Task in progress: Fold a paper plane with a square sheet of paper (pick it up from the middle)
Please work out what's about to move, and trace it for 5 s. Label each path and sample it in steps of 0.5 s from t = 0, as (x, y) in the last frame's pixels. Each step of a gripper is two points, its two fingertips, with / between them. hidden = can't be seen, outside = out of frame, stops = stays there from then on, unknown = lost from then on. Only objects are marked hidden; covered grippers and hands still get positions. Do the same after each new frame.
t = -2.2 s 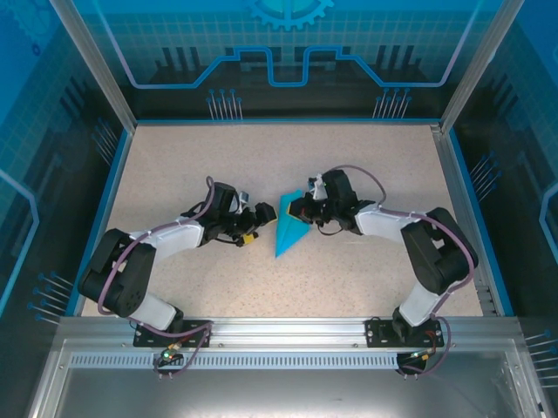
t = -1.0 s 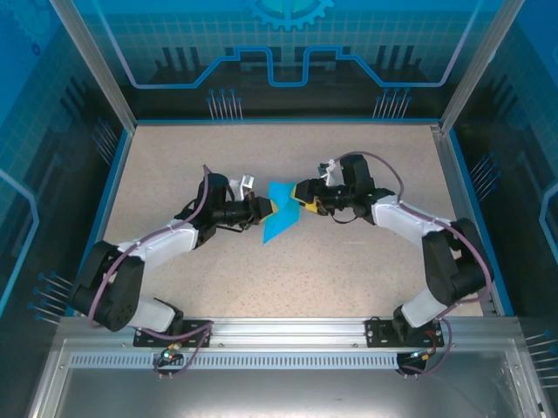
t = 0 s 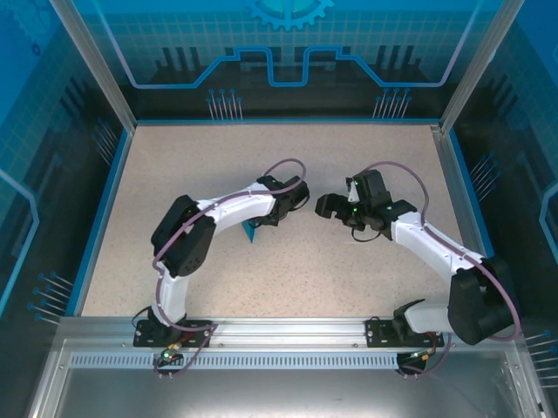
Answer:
blue folded paper: (252, 216) (268, 225) (267, 227) (267, 228) (274, 226) (287, 227) stops
robot's left gripper: (247, 205)/(251, 209) (252, 200)/(274, 214) (203, 215)/(232, 216) (192, 218)/(222, 216) (197, 218)/(226, 215) (206, 223)/(233, 220) (228, 222)/(252, 220) (251, 231)/(269, 229) (265, 235)/(280, 232) (268, 232)/(281, 229) (273, 230)/(279, 229)
robot's right gripper: (321, 203)/(343, 213) (320, 206)/(342, 216) (255, 220)/(274, 222) (252, 233)/(269, 233) (270, 239)/(284, 235) (283, 227)/(299, 224) (285, 228)/(299, 230) (289, 228)/(301, 232) stops

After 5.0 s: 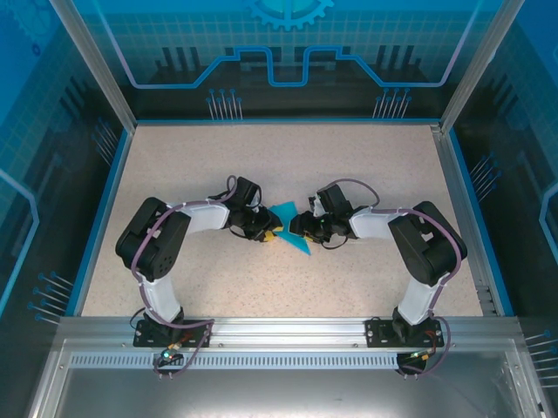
robot's left gripper: (273, 230)/(279, 229) (279, 227)/(279, 227) (276, 229)/(277, 229) (276, 229)/(276, 229) (275, 228)/(277, 227) (254, 210)/(266, 208) (254, 220)/(267, 218) (265, 221)/(276, 220) (270, 226)/(279, 225) (278, 221)/(285, 220) (280, 222)/(287, 222)
robot's right gripper: (292, 227)/(302, 232) (294, 224)/(307, 223) (289, 240)/(300, 230) (287, 237)/(294, 230) (285, 230)/(287, 228) (291, 230)/(292, 230) (291, 227)/(292, 227) (290, 230)/(291, 230) (292, 230)/(296, 230) stops

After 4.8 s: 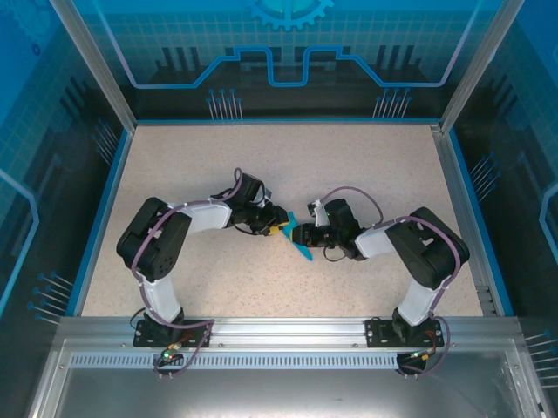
robot's right gripper: (292, 231)/(297, 231) (293, 229)/(300, 231) (295, 229)/(297, 229) (294, 234)/(295, 234) (295, 232)/(296, 233) (295, 232)/(295, 233) (294, 232)/(295, 232) (294, 232)/(295, 233) (293, 230)/(296, 233) (297, 236)/(301, 238) (300, 239)/(301, 240)

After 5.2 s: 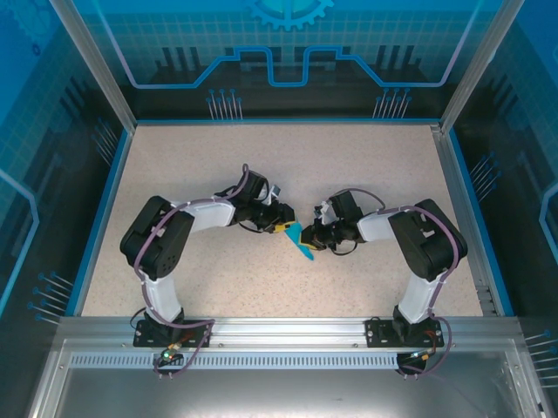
robot's left gripper: (287, 220)/(294, 221) (290, 230)/(296, 231) (288, 232)/(294, 232) (288, 232)/(293, 233) (288, 232)/(293, 233) (288, 232)/(293, 233) (290, 228)/(296, 228) (295, 230)/(301, 231) (292, 234)/(298, 234) stops

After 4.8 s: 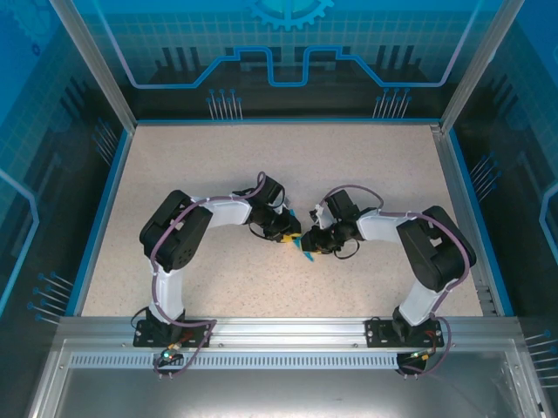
robot's right gripper: (302, 246)/(307, 247) (303, 247)/(303, 247) (305, 246)/(305, 246) (304, 245)/(306, 246) (303, 238)/(306, 238) (303, 248)/(305, 248) (304, 248)/(306, 248) (306, 248)/(307, 248) (309, 252)/(311, 252) (312, 252)/(314, 252) (304, 241)/(306, 241)

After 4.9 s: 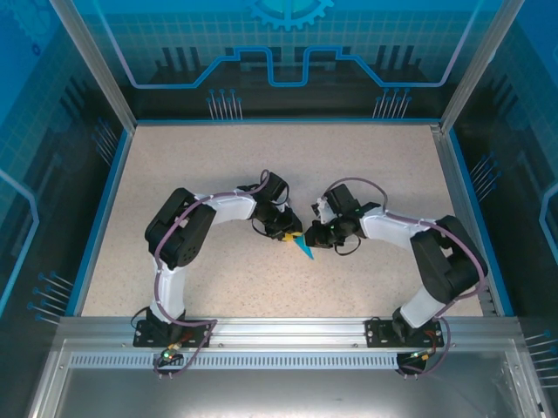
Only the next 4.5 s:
robot's left gripper: (292, 233)/(297, 234) (292, 233)/(297, 233) (290, 222)/(296, 223) (288, 221)/(294, 223) (284, 221)/(290, 223) (279, 218)/(285, 219) (257, 203)/(264, 203) (275, 204)/(281, 206) (281, 220)/(283, 221) (280, 221)/(282, 222)
robot's right gripper: (306, 240)/(308, 240) (303, 244)/(305, 244) (304, 244)/(305, 245) (304, 245)/(305, 245) (304, 245)/(305, 245) (304, 245)/(305, 245) (304, 245)/(305, 245) (304, 245)/(305, 245) (303, 244)/(305, 244) (291, 227)/(293, 228)

